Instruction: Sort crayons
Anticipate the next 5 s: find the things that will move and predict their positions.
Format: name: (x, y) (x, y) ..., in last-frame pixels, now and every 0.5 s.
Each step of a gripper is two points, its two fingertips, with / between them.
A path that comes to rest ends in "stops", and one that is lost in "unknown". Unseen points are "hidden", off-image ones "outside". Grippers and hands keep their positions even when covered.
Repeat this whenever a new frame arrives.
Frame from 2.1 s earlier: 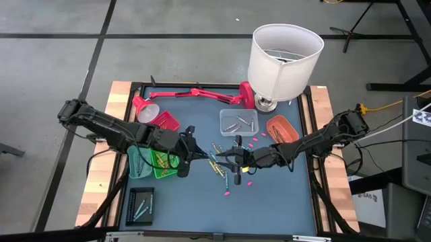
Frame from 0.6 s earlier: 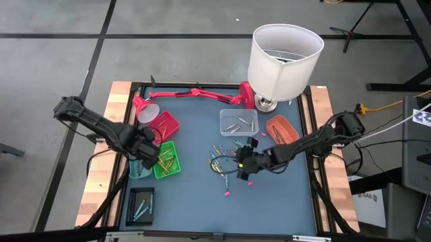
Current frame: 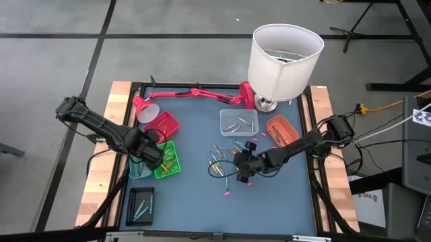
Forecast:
brown crayon: (231, 154) (230, 155) (230, 156) (230, 157) (230, 157) (232, 157) (246, 153) hidden hidden hidden hidden
robot's left gripper: (145, 152)/(149, 155) (147, 152)/(150, 155) (150, 152)/(153, 155) (165, 156)/(167, 158) (177, 149)/(178, 152) (188, 145)/(190, 149) (198, 148)/(199, 152) (207, 149)/(209, 153) (218, 162)/(217, 166) (216, 164)/(215, 167) (215, 161)/(213, 164)
robot's right gripper: (234, 163)/(236, 157) (234, 159)/(236, 153) (234, 165)/(236, 159) (235, 165)/(236, 161) (235, 163)/(236, 163) (237, 165)/(237, 165) (250, 162)/(250, 161) (273, 139)/(274, 139) (283, 130)/(284, 130) stops

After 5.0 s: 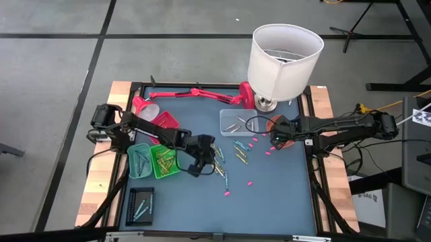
yellow crayon: (213, 167) (213, 167) (213, 167) (214, 166) (212, 165) (196, 164) (172, 163) (168, 161) stops
blue crayon: (226, 181) (226, 181) (226, 181) (235, 181) (242, 181) (244, 180) (242, 180) (242, 180) hidden hidden hidden
robot's left gripper: (215, 161)/(213, 164) (212, 161)/(210, 164) (210, 162)/(209, 165) (209, 163)/(208, 164) (208, 162)/(208, 163) (188, 163)/(188, 164) (164, 160)/(164, 160) (164, 153)/(163, 158) stops
robot's right gripper: (281, 133)/(284, 130) (280, 133)/(283, 130) (278, 134)/(281, 132) (267, 142)/(269, 139) (257, 146)/(259, 144) (250, 155)/(251, 153) (245, 168)/(247, 165) (240, 177)/(242, 174) (241, 173)/(244, 171) stops

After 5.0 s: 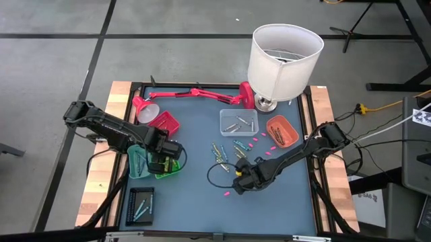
blue crayon: hidden hidden hidden (216, 169) (203, 165) (193, 163) stops
robot's left gripper: (164, 153)/(163, 158) (162, 158)/(161, 163) (169, 165)/(168, 171) (173, 164)/(173, 170) (176, 163)/(176, 169) (180, 161)/(181, 167) (193, 157)/(193, 164) (196, 158)/(195, 165) (197, 159)/(197, 166) (198, 161)/(197, 163) (197, 161)/(197, 162)
robot's right gripper: (243, 174)/(243, 174) (242, 174)/(242, 174) (231, 174)/(232, 174) (215, 168)/(215, 168) (204, 165)/(204, 165) (193, 164)/(193, 163) (192, 160)/(192, 160) (192, 160)/(192, 159) (192, 159)/(192, 159) (192, 159)/(192, 159) (192, 164)/(192, 157)

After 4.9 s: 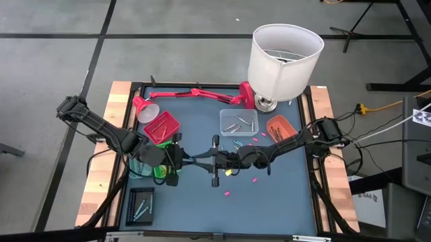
robot's left gripper: (197, 161)/(197, 162) (180, 175)/(179, 176) (149, 200)/(149, 201) (141, 206)/(142, 208) (144, 204)/(146, 208) (145, 204)/(146, 207) (145, 205)/(146, 208) (145, 205)/(146, 208) (147, 204)/(149, 207) stops
robot's right gripper: (192, 162)/(192, 158) (201, 167)/(201, 159) (215, 168)/(216, 160) (216, 168)/(217, 161) (224, 169)/(226, 162) (224, 176)/(225, 170) (223, 175)/(224, 169) (225, 172)/(226, 165) (225, 174)/(226, 168) stops

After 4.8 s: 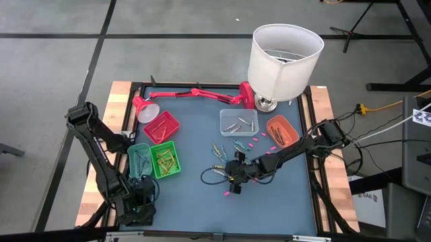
gray crayon: (220, 172) (219, 173) (219, 172) (220, 165) (227, 143) (231, 134) (234, 129) stops
robot's left gripper: (150, 202)/(151, 205) (150, 202)/(152, 205) (151, 201)/(152, 204) (174, 177)/(175, 180) (193, 163)/(193, 166) (204, 152)/(205, 156) (219, 159)/(219, 162) (219, 161)/(219, 164) (217, 163)/(217, 166) stops
robot's right gripper: (224, 176)/(226, 170) (224, 176)/(225, 172) (225, 174)/(225, 173) (226, 169)/(226, 169) (231, 142)/(231, 141) (239, 129)/(239, 128) (240, 128)/(241, 126) (239, 129)/(241, 124) (239, 129)/(241, 124) (236, 136)/(239, 131) (232, 156)/(233, 151)

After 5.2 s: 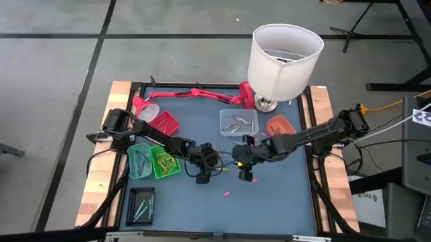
yellow crayon: (222, 169) (203, 177) (181, 169) (171, 163) (170, 162) (170, 162) (170, 162) hidden hidden hidden hidden
teal crayon: hidden (216, 155) (216, 155) (216, 155) (216, 155) (216, 155) (216, 155) (215, 157) (213, 160) (210, 163) (208, 165)
olive green crayon: (216, 149) (216, 149) (216, 149) (216, 149) (216, 149) (216, 149) (218, 149) (217, 149) (213, 151) (208, 153) (204, 154)
blue crayon: (224, 153) (224, 153) (224, 153) (224, 153) (224, 153) (224, 153) (224, 153) (223, 153) (221, 153) (218, 153) (213, 154)
robot's left gripper: (215, 169)/(215, 170) (199, 179)/(199, 179) (165, 164)/(165, 164) (157, 155)/(157, 155) (157, 153)/(157, 157) (159, 154)/(159, 158) (160, 154)/(160, 159) (164, 156)/(165, 161) (183, 163)/(183, 168) (186, 164)/(186, 169) (187, 165)/(187, 169)
robot's right gripper: (234, 163)/(235, 157) (237, 166)/(238, 160) (236, 162)/(238, 157) (226, 161)/(228, 156) (223, 158)/(225, 152) (221, 152)/(224, 148) (222, 156)/(225, 152) (224, 156)/(226, 152) (225, 154)/(225, 154) (224, 154)/(224, 154) (217, 154)/(217, 153)

